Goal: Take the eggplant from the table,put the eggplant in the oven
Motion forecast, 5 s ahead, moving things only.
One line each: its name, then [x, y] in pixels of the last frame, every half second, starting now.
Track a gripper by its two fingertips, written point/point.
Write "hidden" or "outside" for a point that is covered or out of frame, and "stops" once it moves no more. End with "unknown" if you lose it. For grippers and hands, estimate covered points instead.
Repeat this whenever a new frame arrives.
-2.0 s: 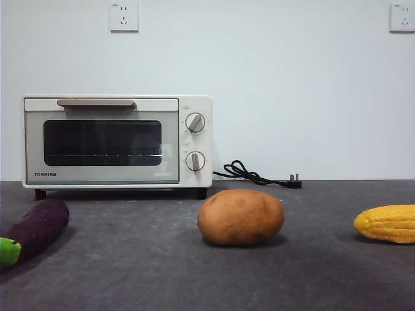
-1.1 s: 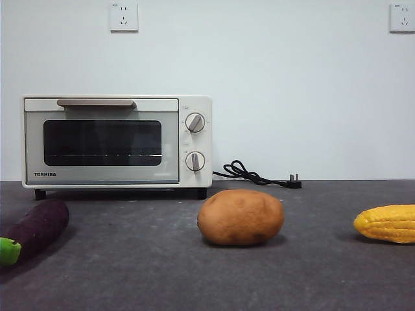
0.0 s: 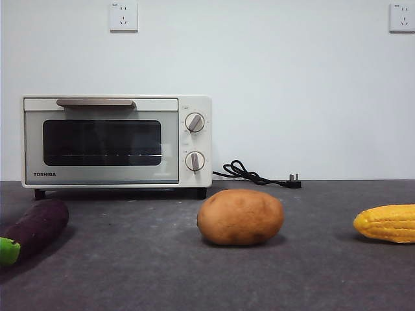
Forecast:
oven door with glass window: [101, 141] [101, 141] [101, 141] [101, 141] [101, 141] [101, 141] [100, 141] [96, 144] [90, 150] [82, 173] [80, 187]
left gripper: outside outside [68, 39]/[70, 37] [73, 74]/[75, 71] [78, 92]/[79, 90] [80, 98]/[82, 96] [87, 99]/[89, 97] [102, 109]/[105, 106] [117, 126]/[121, 123] [119, 133]/[123, 130] [120, 130]/[123, 127]

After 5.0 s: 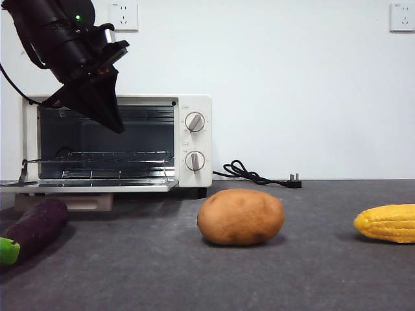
purple eggplant with green stem: [34, 231] [34, 231] [34, 231] [34, 231] [34, 231] [34, 231] [34, 231] [34, 231] hidden [99, 117] [106, 135]
left gripper: [120, 133]/[124, 130] [110, 60]/[113, 57] outside outside outside outside outside outside outside outside outside
right gripper: outside outside outside outside [71, 54]/[0, 0] [61, 189]/[0, 140] [63, 246]/[0, 220] [40, 237]/[0, 229] [17, 163]/[14, 144] [114, 130]/[94, 119] [111, 148]/[96, 137]

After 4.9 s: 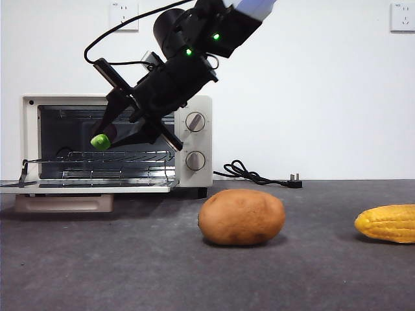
purple eggplant with green stem: [103, 134] [130, 141] [122, 146] [119, 149] stops
right gripper: [109, 147]/[93, 136] [126, 155]/[115, 144] [137, 154]/[119, 140] [137, 135]/[114, 119] [148, 39]/[123, 25] outside outside outside outside outside outside

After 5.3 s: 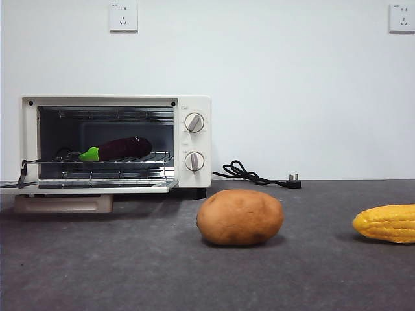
purple eggplant with green stem: [119, 149] [119, 149] [119, 149] [119, 149] [119, 149] [119, 149] [119, 149] [119, 149] [121, 148] [125, 142] [128, 141]
oven door with glass window: [80, 187] [80, 187] [80, 187] [80, 187] [80, 187] [80, 187] [80, 187] [80, 187] [82, 184] [88, 159] [94, 146]

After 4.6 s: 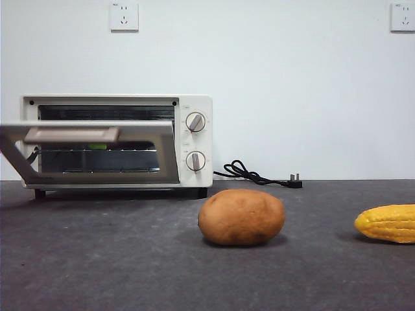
oven door with glass window: [89, 152] [95, 144] [100, 141] stops
left gripper: outside [43, 113]/[45, 110] [42, 113]/[44, 110] [38, 100]/[40, 97] [26, 52]/[28, 49] outside outside outside outside outside outside

